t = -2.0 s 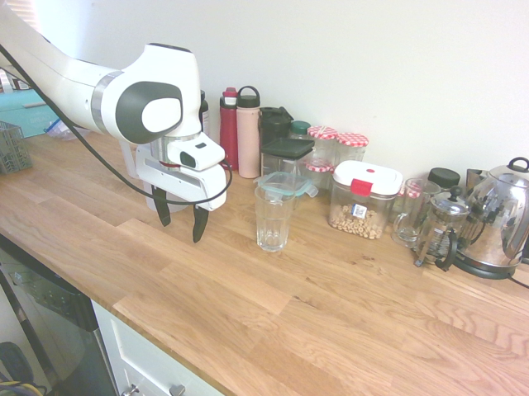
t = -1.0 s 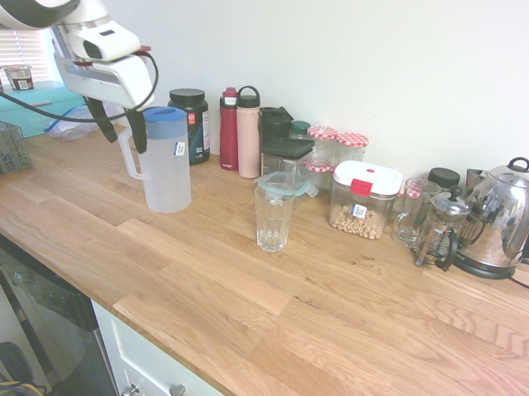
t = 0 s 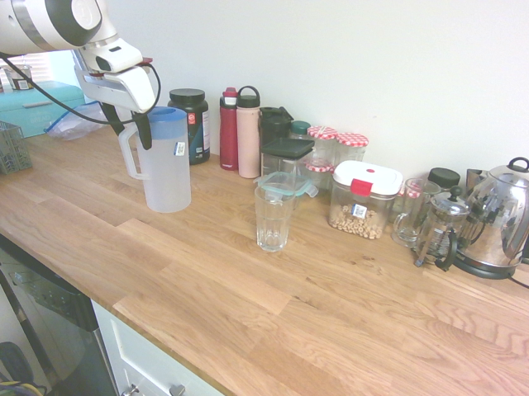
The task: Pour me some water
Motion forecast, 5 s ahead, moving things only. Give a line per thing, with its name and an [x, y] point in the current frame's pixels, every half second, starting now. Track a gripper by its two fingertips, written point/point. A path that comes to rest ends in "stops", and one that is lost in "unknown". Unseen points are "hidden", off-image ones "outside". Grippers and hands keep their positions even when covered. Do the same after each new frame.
translucent pitcher with blue lid: [161, 158] [161, 158] [162, 158] [162, 158] [158, 158] [148, 122] [155, 111] [180, 147] [233, 183] [270, 218] [281, 233]
gripper: [150, 144]/[127, 136] [151, 153]/[129, 146] [144, 147]/[132, 143] [140, 146]/[138, 146] [136, 143]/[134, 142] [128, 102]/[126, 101] [156, 85]/[152, 84] [204, 119]/[199, 119] [265, 147]/[259, 148] [300, 191]/[296, 192] [313, 204]/[308, 205]

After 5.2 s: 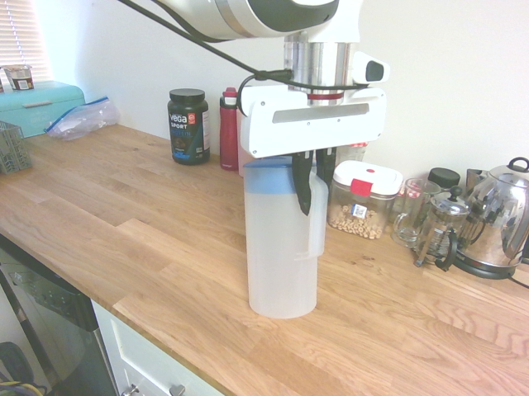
translucent pitcher with blue lid: [283, 236] [298, 224] [308, 227] [318, 238] [322, 235] [325, 231] [329, 228] [312, 200] [224, 138] [141, 110] [151, 122]
gripper: [314, 201]/[310, 202] [324, 176]/[320, 177] [326, 175]/[322, 176] [335, 179]/[331, 181] [331, 181]/[328, 183] [331, 178]/[328, 180] [338, 170]/[335, 172] [330, 163]/[327, 165] [261, 79]/[256, 80] [118, 85]/[114, 85] [117, 119]/[114, 119]

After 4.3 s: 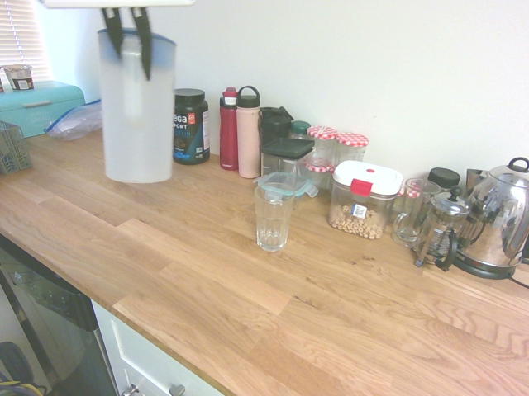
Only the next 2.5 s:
translucent pitcher with blue lid: [137, 106] [148, 118] [159, 130] [160, 150] [160, 161] [158, 161]
gripper: [150, 75]/[146, 75] [117, 112]/[113, 112] [130, 126]/[128, 126] [139, 146]/[138, 146] [140, 156]/[138, 155] [137, 158]/[135, 157]

